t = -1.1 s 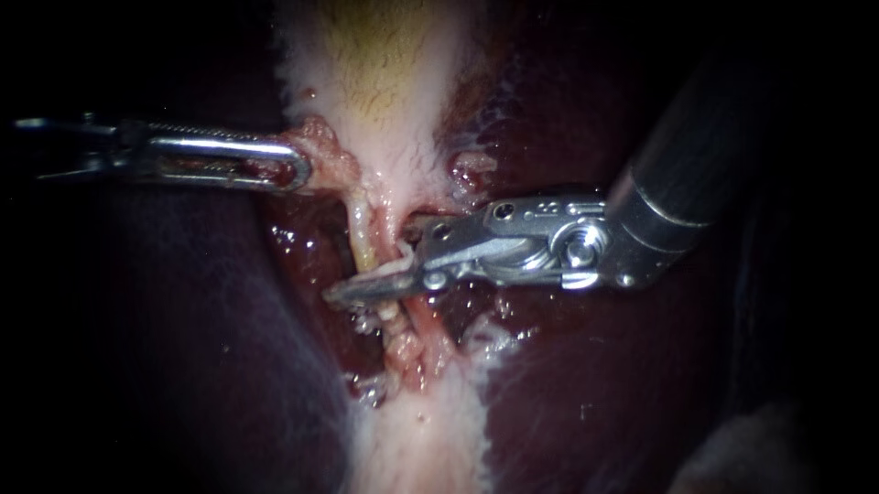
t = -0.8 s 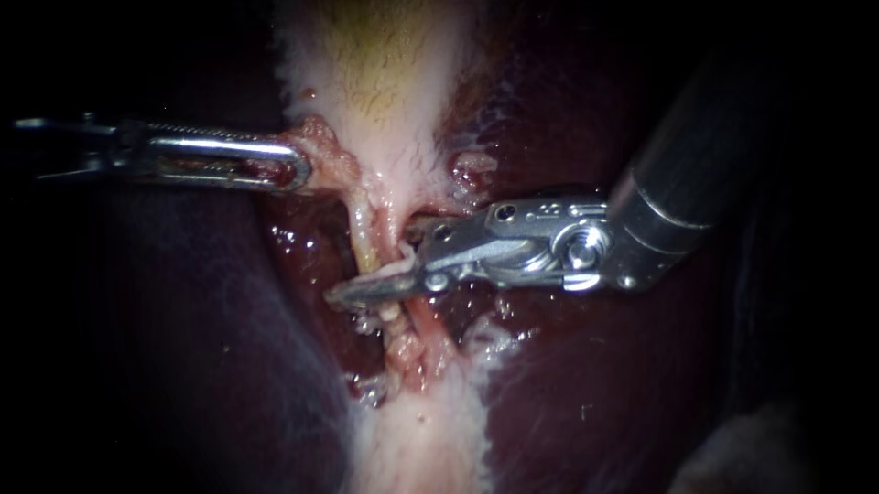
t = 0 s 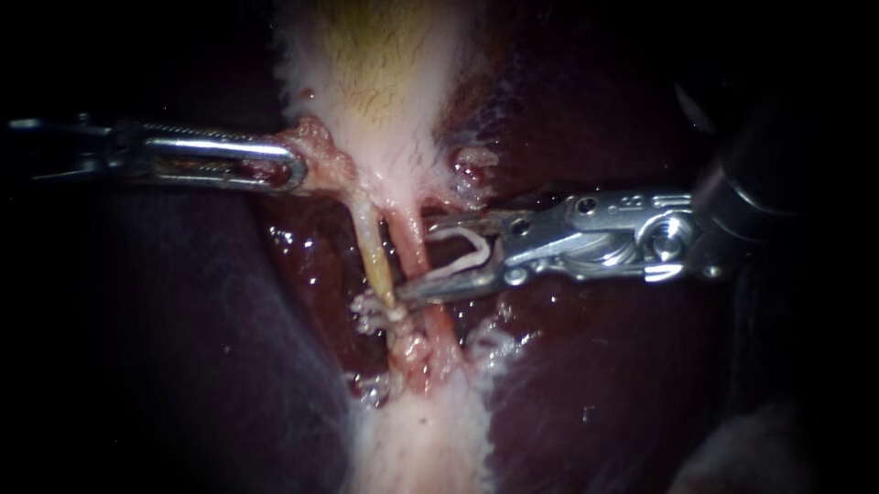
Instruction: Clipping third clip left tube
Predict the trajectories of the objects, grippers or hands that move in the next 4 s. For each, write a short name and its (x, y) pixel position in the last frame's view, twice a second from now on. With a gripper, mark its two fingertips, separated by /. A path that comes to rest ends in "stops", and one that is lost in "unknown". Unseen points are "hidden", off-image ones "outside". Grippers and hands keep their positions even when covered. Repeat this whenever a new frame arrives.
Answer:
white surgical clip: (452, 252) (464, 254) (430, 255) (405, 252) (380, 250) (357, 251) (352, 233) (345, 224) (338, 220)
yellowish tube (cystic duct): (379, 270) (379, 270) (376, 269) (372, 266) (368, 265) (365, 265) (365, 255) stops
right gripper: (397, 292)/(418, 229) (406, 296)/(424, 225) (365, 299)/(390, 226) (344, 293)/(366, 223) (324, 288)/(340, 222) (297, 290)/(310, 226) (287, 269)/(301, 209) (284, 247)/(296, 209) (284, 231)/(291, 213)

